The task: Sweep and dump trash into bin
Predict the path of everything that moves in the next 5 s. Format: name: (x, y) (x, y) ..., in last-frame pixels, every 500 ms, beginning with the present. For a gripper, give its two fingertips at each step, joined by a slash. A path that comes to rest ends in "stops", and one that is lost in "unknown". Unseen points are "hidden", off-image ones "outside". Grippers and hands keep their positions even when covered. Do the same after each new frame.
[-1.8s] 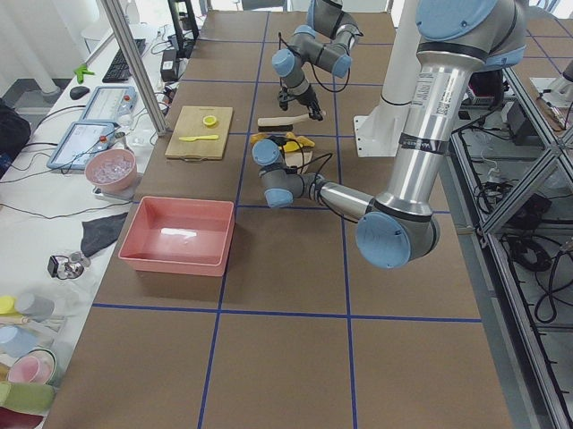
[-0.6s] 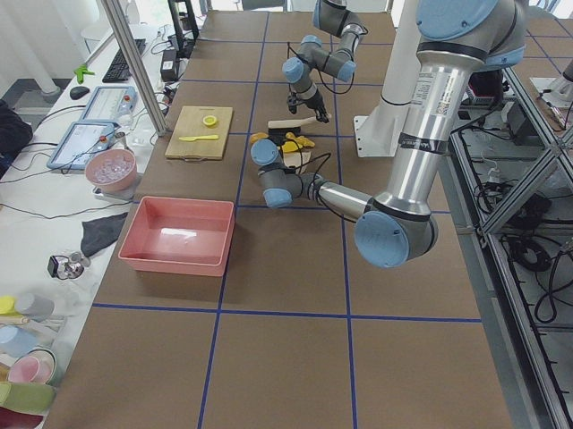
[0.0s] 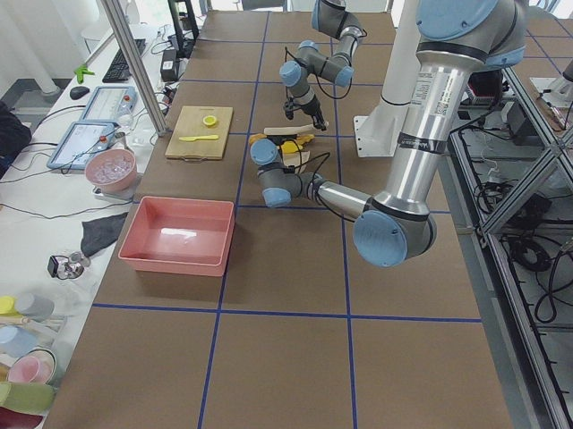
wooden hand brush: (288, 131) (285, 136) (282, 140) (279, 144) (277, 144) (274, 142) (271, 141) (272, 136) (276, 130) (294, 116) (304, 112)
yellow toy corn: (289, 147) (289, 153) (288, 158) stops
orange toy potato: (258, 139) (248, 134) (239, 129) (234, 127) stops
robot's right gripper: (326, 128)/(325, 123) (322, 133)/(321, 129) (320, 140)/(319, 135) (319, 144)/(318, 139) (318, 146)/(318, 142) (311, 142)/(312, 137) (310, 139)/(311, 135) (309, 137)/(310, 133) (314, 126)/(314, 121) (330, 109)/(331, 105) (341, 111)/(342, 107)

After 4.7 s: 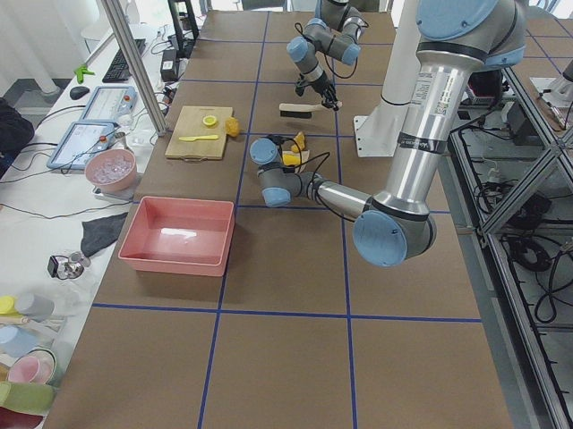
wooden hand brush: (303, 110) (305, 115) (307, 119) (310, 124) (297, 127) (288, 131) (281, 134) (275, 135) (273, 130) (272, 125) (281, 120)
tan toy ginger root: (298, 141) (298, 141) (298, 141) (298, 141) (296, 142) (294, 144) (292, 145) (289, 146) (287, 145) stops
robot's right gripper: (338, 108)/(339, 104) (342, 114)/(343, 110) (344, 119)/(344, 115) (345, 121)/(346, 117) (332, 127)/(333, 123) (314, 132)/(316, 127) (310, 133)/(312, 128) (307, 139)/(309, 134) (298, 130)/(301, 126) (302, 123)/(305, 119) (309, 117)/(312, 113)

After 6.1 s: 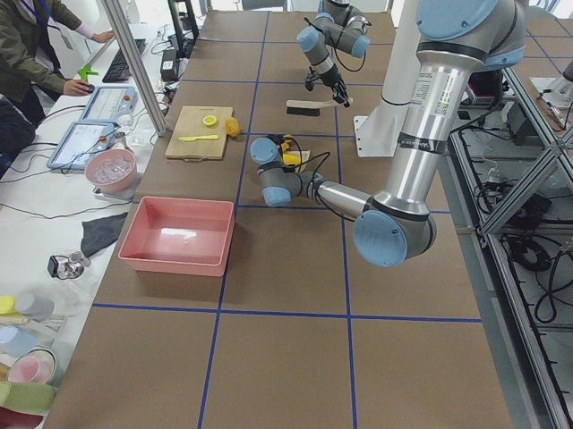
wooden hand brush: (310, 107) (312, 104) (314, 101) (315, 109) (315, 118) (311, 125) (303, 129) (297, 133) (295, 136) (291, 136) (287, 127)
robot's right gripper: (349, 105)/(349, 101) (350, 100)/(350, 96) (354, 98)/(354, 94) (361, 101)/(360, 97) (359, 115)/(358, 111) (349, 120)/(348, 115) (340, 126)/(340, 122) (336, 131)/(335, 127) (335, 134)/(335, 130) (331, 137)/(331, 133) (324, 135)/(324, 130)

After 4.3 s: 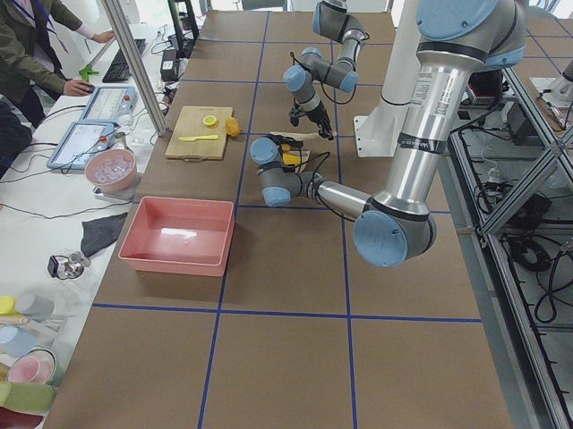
wooden hand brush: (293, 139) (289, 130) (285, 122) (287, 114) (291, 107) (293, 100) (291, 98) (288, 97) (285, 97) (281, 97) (277, 98)
robot's right gripper: (333, 137)/(333, 133) (327, 137)/(327, 132) (322, 125)/(323, 121) (327, 108)/(327, 104) (329, 104)/(330, 100) (331, 99)/(331, 95) (330, 98)/(330, 94) (326, 97)/(326, 92) (321, 95)/(321, 91) (318, 96)/(317, 92) (315, 96)/(314, 92)

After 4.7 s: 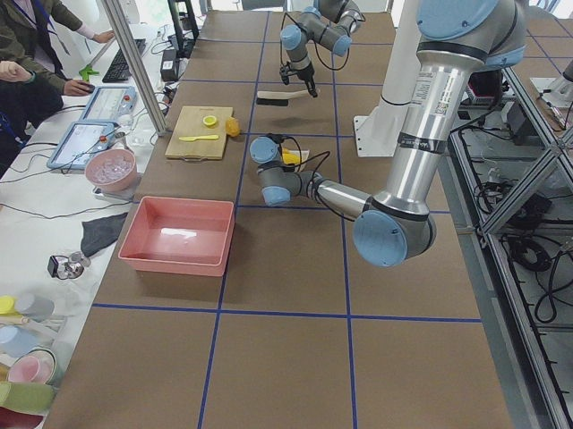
wooden hand brush: (279, 97) (275, 99) (266, 101) (253, 105) (240, 108) (244, 115) (251, 122) (249, 123) (245, 122) (239, 122) (231, 124)
orange toy potato: (232, 127) (232, 127) (232, 127) (232, 127) (232, 127) (238, 133) (244, 140) stops
robot's right gripper: (317, 96)/(316, 92) (313, 97)/(312, 93) (309, 99)/(308, 95) (296, 106)/(295, 102) (276, 107)/(274, 103) (277, 113)/(275, 110) (286, 120)/(284, 116) (299, 114)/(296, 111) (286, 108)/(283, 104) (274, 112)/(270, 109) (263, 112)/(259, 108)

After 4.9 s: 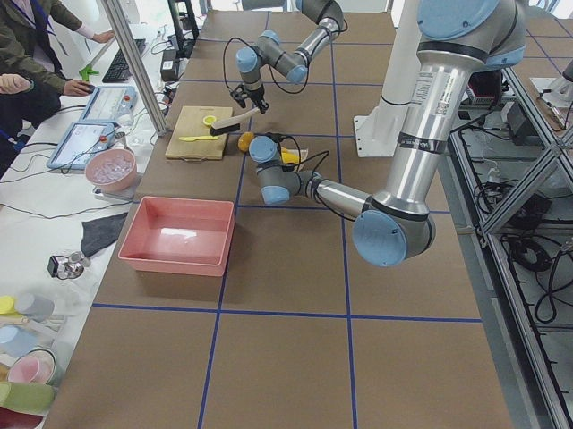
wooden hand brush: (231, 123) (229, 125) (231, 127) (240, 129) (249, 131) (258, 129) (269, 119) (267, 110) (272, 115) (280, 123) (285, 132)
orange toy potato: (246, 141) (247, 141) (247, 141) hidden hidden hidden hidden (261, 140) (261, 140) (261, 140) hidden
robot's right gripper: (265, 112)/(262, 109) (260, 112)/(257, 108) (263, 117)/(259, 113) (268, 121)/(264, 118) (276, 123)/(271, 120) (283, 114)/(278, 112) (295, 105)/(290, 103) (301, 101)/(298, 98) (313, 110)/(312, 107) (319, 120)/(319, 117) (321, 131)/(321, 127)

